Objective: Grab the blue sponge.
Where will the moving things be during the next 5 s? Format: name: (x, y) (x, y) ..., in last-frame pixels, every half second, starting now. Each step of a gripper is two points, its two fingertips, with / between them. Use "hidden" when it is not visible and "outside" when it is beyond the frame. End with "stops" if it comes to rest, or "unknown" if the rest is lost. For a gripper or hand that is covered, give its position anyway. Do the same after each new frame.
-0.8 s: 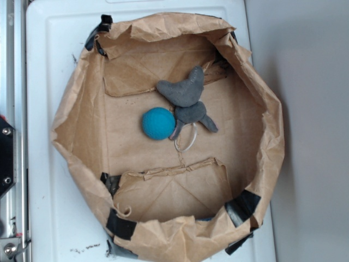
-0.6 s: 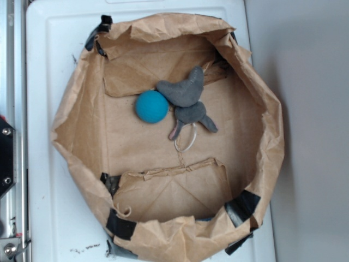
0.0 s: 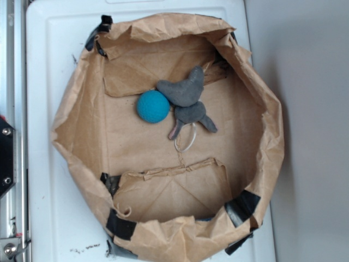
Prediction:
black robot gripper: outside (54, 78)/(90, 67) (89, 75)/(129, 74) (140, 66)/(180, 71) (112, 143)/(153, 146) (125, 148)/(166, 150) (139, 130)/(177, 135) (148, 125)/(184, 133) (156, 167)/(193, 167) (167, 194)/(206, 192) (178, 203)/(216, 203)

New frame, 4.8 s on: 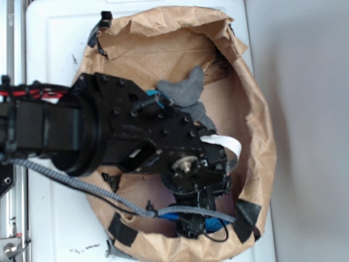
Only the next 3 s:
black robot gripper: (176, 199)/(214, 199) (182, 209)/(220, 209) (187, 219)/(224, 218) (190, 225)/(226, 224) (194, 229)/(226, 229) (193, 235)/(218, 236) (190, 217)/(215, 215)

